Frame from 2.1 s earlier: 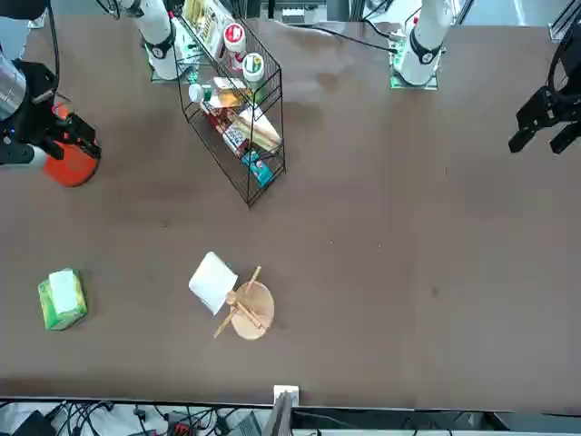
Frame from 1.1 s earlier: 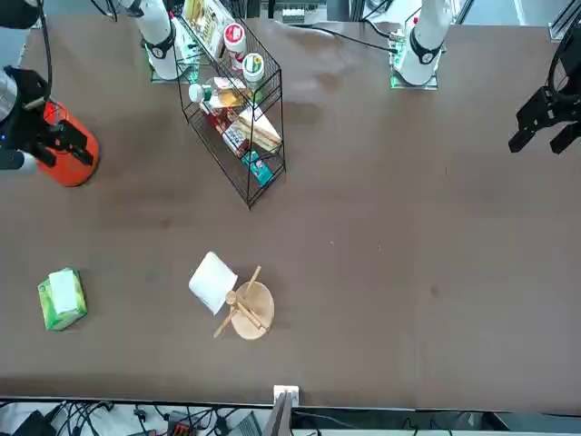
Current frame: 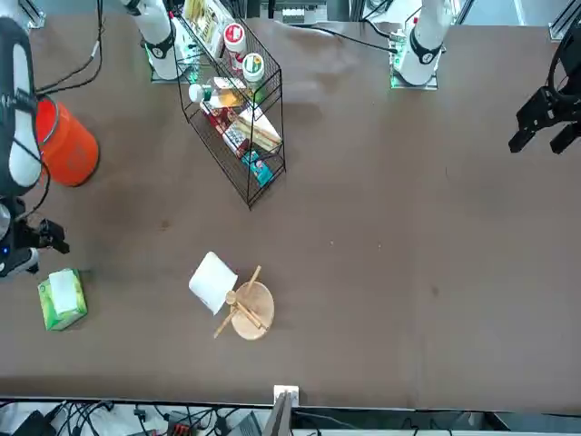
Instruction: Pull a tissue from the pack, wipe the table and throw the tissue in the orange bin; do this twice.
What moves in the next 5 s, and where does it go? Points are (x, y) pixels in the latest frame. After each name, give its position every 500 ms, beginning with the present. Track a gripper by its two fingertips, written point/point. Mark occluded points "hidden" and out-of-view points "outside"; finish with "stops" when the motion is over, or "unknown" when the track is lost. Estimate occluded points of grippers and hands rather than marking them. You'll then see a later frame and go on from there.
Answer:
white tissue: (63, 291) (63, 291) (63, 291) (63, 291) (63, 291) (61, 291) (57, 291) (52, 292) (49, 292) (45, 287) (44, 278)
left gripper: (69, 244)/(65, 253) (68, 270)/(62, 277) (72, 285)/(65, 292) (74, 288)/(67, 294) (71, 292)/(66, 296) (67, 293)/(64, 296) (61, 291)/(59, 295) (54, 290)/(52, 294) (51, 288)/(49, 292) (47, 279)/(45, 283) (45, 269)/(43, 272)

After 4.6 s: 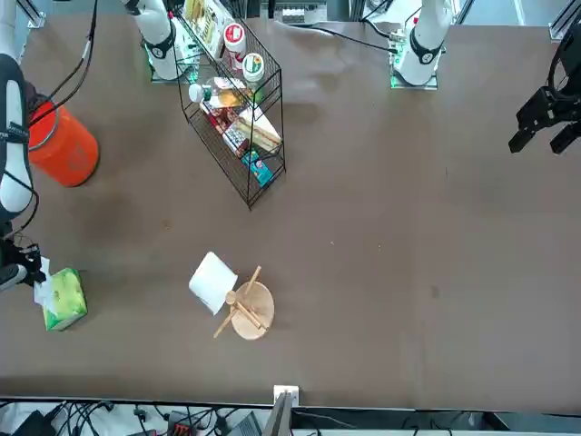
white tissue: (44, 285) (44, 275) (38, 275) (31, 266) (26, 258) (25, 251) (35, 244) (47, 235) (71, 226) (95, 208) (113, 206)
left gripper: (45, 276)/(44, 280) (45, 266)/(43, 270) (32, 257)/(30, 261) (25, 247)/(24, 251) (19, 242)/(17, 246) (15, 236)/(13, 239) (20, 228)/(18, 231) (36, 221)/(34, 225) (68, 211)/(68, 215) (91, 198)/(91, 202) (108, 196)/(108, 199)

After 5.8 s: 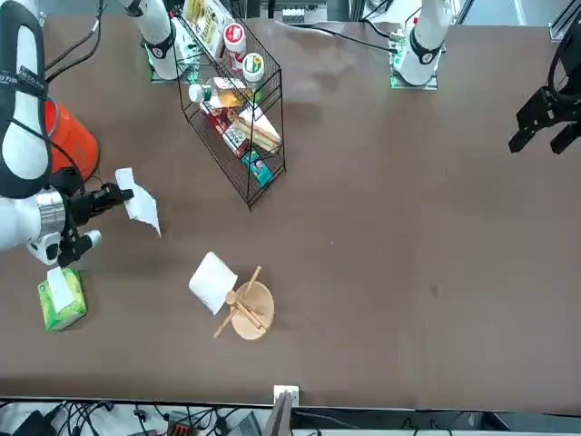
white tissue: (139, 202) (143, 205) (143, 210) (145, 213) (148, 211) (154, 209) (160, 210) (160, 212) stops
left gripper: (133, 192)/(133, 195) (133, 195)/(133, 199) (137, 201)/(137, 204) (141, 202)/(141, 205) (147, 200)/(147, 203) (155, 198)/(156, 202) (162, 199)/(163, 202) (157, 202)/(158, 206) (152, 207)/(153, 211) (151, 211)/(152, 214) (158, 208)/(159, 212)

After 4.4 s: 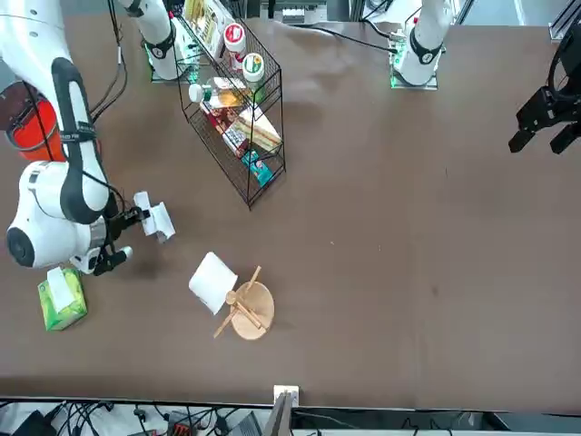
left gripper: (149, 212)/(150, 215) (158, 208)/(159, 212) (158, 209)/(159, 213) (155, 217)/(155, 221) (152, 223)/(152, 227) (157, 221)/(157, 225) (165, 217)/(165, 220) (168, 214)/(168, 218) (171, 212)/(171, 215) stops

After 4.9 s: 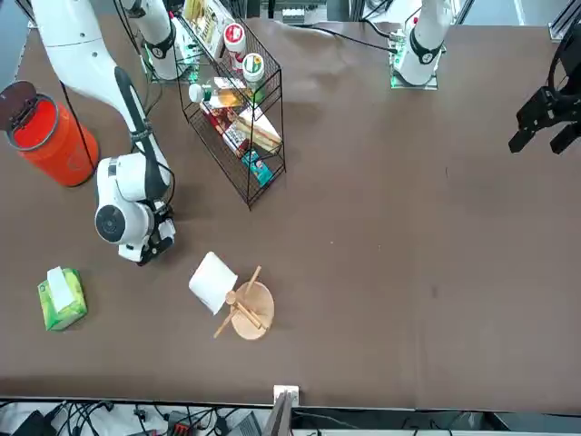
white tissue: (163, 224) (166, 223) (165, 222) (162, 222) (152, 220) (139, 216) (122, 208) (87, 191) (48, 167) (19, 140) (21, 132)
left gripper: (172, 212)/(172, 215) (174, 208)/(174, 212) (172, 208)/(172, 212) (170, 211)/(170, 215) (158, 208)/(158, 211) (143, 202)/(143, 206) (122, 194)/(122, 198) (86, 178)/(86, 181) (47, 156)/(47, 159) (18, 130)/(18, 134) (15, 124)/(17, 132)

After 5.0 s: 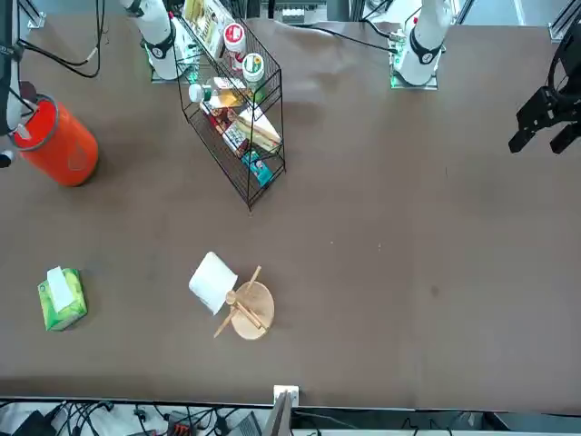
white tissue: (21, 132) (35, 134) hidden hidden hidden hidden hidden hidden hidden hidden hidden
left gripper: (15, 124)/(17, 132) (29, 127)/(32, 139) (40, 136)/(42, 149) (41, 138)/(43, 151) (38, 147)/(40, 159) (43, 171)/(44, 181) (64, 229)/(63, 240) (66, 263)/(62, 274) (74, 273)/(69, 280) (72, 273)/(70, 277) (64, 272)/(63, 276)

